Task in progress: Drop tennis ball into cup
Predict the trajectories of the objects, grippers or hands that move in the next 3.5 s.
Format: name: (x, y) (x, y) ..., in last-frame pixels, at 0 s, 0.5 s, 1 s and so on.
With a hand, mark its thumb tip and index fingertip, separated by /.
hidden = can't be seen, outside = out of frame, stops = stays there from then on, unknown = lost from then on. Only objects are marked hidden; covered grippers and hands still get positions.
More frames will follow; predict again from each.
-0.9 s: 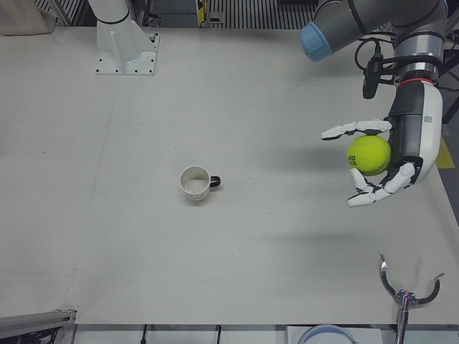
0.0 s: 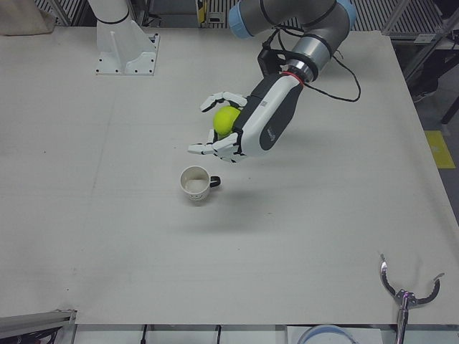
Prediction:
yellow-green tennis ball: (228, 121) (204, 134) (180, 147) (180, 163) (193, 179) (197, 186) stops
five-fingered robot hand: (201, 110)/(189, 150) (178, 121)/(167, 162) (156, 133)/(144, 174) (150, 139)/(143, 188) (151, 141)/(150, 204) (177, 147)/(194, 227) (219, 156)/(262, 254) (290, 156)/(368, 264)

